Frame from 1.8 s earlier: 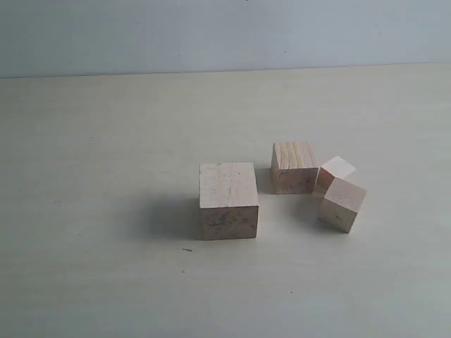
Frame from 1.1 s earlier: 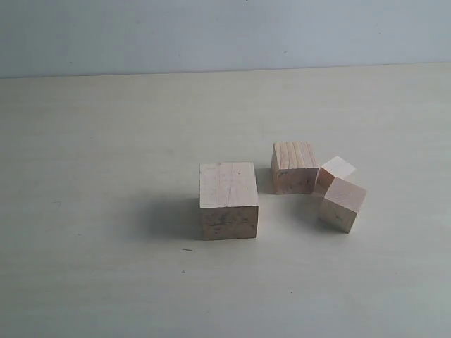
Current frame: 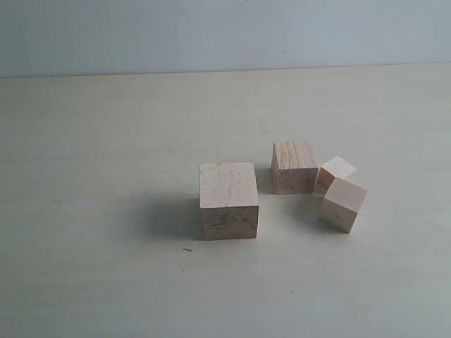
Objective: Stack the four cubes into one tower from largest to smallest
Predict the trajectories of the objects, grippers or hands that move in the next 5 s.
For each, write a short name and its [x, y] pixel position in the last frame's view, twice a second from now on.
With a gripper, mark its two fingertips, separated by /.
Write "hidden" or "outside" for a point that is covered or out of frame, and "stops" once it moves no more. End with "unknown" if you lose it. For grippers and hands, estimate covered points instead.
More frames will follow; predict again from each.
largest wooden cube: [228, 201] [228, 201] [228, 201] [228, 201] [228, 201] [228, 201] [228, 201] [228, 195] [228, 192] [228, 192] [212, 193]
black robot gripper: outside [399, 137]/[424, 132] [271, 140]/[320, 137] [232, 155]/[282, 134] [255, 218]/[289, 215] [245, 237]/[271, 238] [227, 230]/[247, 229] [253, 194]/[274, 191] [274, 178]/[293, 174] [278, 184]/[295, 177] [259, 173]/[278, 164]

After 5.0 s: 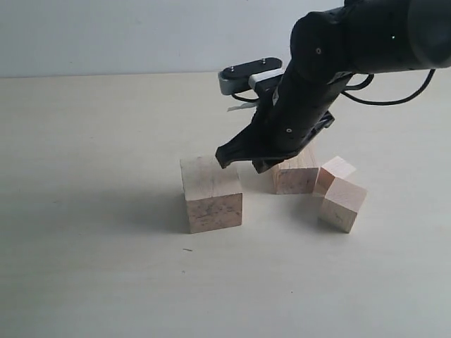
second-largest striped wooden cube: [295, 168] [295, 168] [294, 168] [294, 161] [296, 125] [257, 142] [223, 145] [219, 143] [216, 147] [215, 153] [213, 162]
black robot gripper: [259, 173]/[278, 164] [296, 158]/[332, 148] [278, 160]/[322, 151] [264, 155]/[317, 145] [270, 123]/[328, 108] [230, 144]/[296, 121] [194, 146]/[257, 125] [190, 142]/[251, 132] [188, 147]/[244, 136] [187, 154]/[241, 141] [186, 163]/[239, 150]

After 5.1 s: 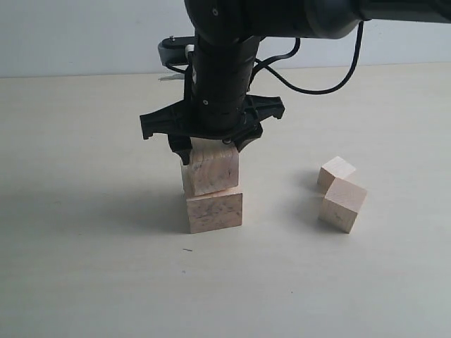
black robot gripper: [185, 165]/[238, 152] [184, 165]/[237, 152] [182, 165]/[235, 152] [180, 165]/[234, 153] [181, 166]/[235, 155] [183, 168]/[238, 156] [180, 171]/[237, 159] [177, 171]/[235, 160] [183, 168]/[235, 156] [179, 167]/[235, 156] [183, 152]/[239, 140]

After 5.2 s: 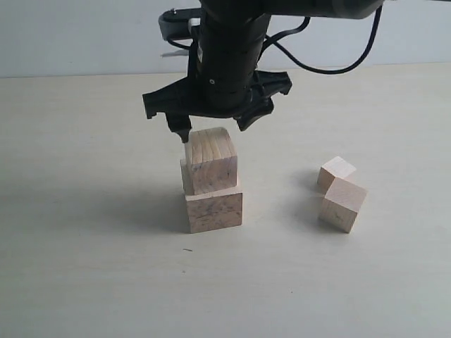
third-largest plain wooden cube: [342, 204] [342, 204] [342, 204] [342, 204] [342, 204] [342, 204] [342, 204] [342, 205] [342, 202] [342, 159] [295, 90]
black robot gripper: [185, 142]/[242, 130] [177, 113]/[239, 102] [228, 69]/[293, 57] [325, 144]/[378, 123] [331, 200]/[377, 172] [331, 205]/[366, 177] [333, 212]/[364, 184] [333, 218]/[362, 189] [334, 214]/[361, 187] [331, 168]/[371, 147] [281, 100]/[334, 80]

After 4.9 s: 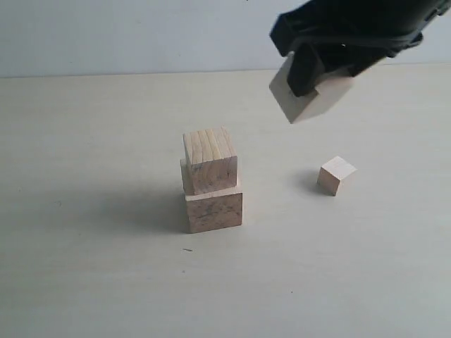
third-largest plain wooden cube: [311, 86] [230, 108] [201, 113] [202, 115] [207, 121] [207, 120] [207, 119] [211, 122] [214, 125] [212, 124] [208, 118]
black robot gripper: [297, 96]/[352, 75] [214, 117]/[264, 98] [184, 121]/[232, 104] [185, 123]/[232, 107] [190, 129]/[236, 115] [189, 127]/[235, 113] [190, 127]/[236, 112] [193, 130]/[240, 115] [197, 133]/[244, 119] [194, 132]/[241, 118] [191, 126]/[238, 113]

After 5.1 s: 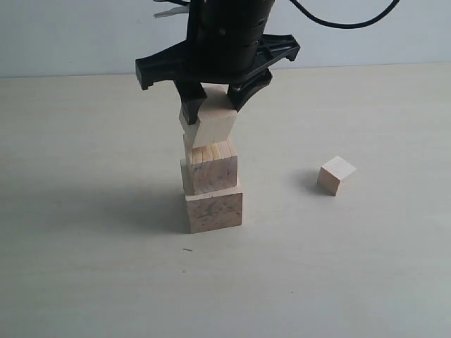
third-largest plain wooden cube: [208, 116] [209, 120] [211, 114] [211, 100] [215, 103] [224, 116] [224, 119] [220, 125] [216, 126] [212, 127] [209, 127]
black robot gripper: [190, 125]/[237, 111] [191, 128]/[237, 115] [194, 122]/[240, 108] [194, 109]/[242, 94] [198, 112]/[246, 96] [208, 126]/[255, 109] [207, 129]/[254, 112] [204, 133]/[251, 117] [199, 134]/[247, 118] [195, 137]/[242, 120] [192, 137]/[238, 121]

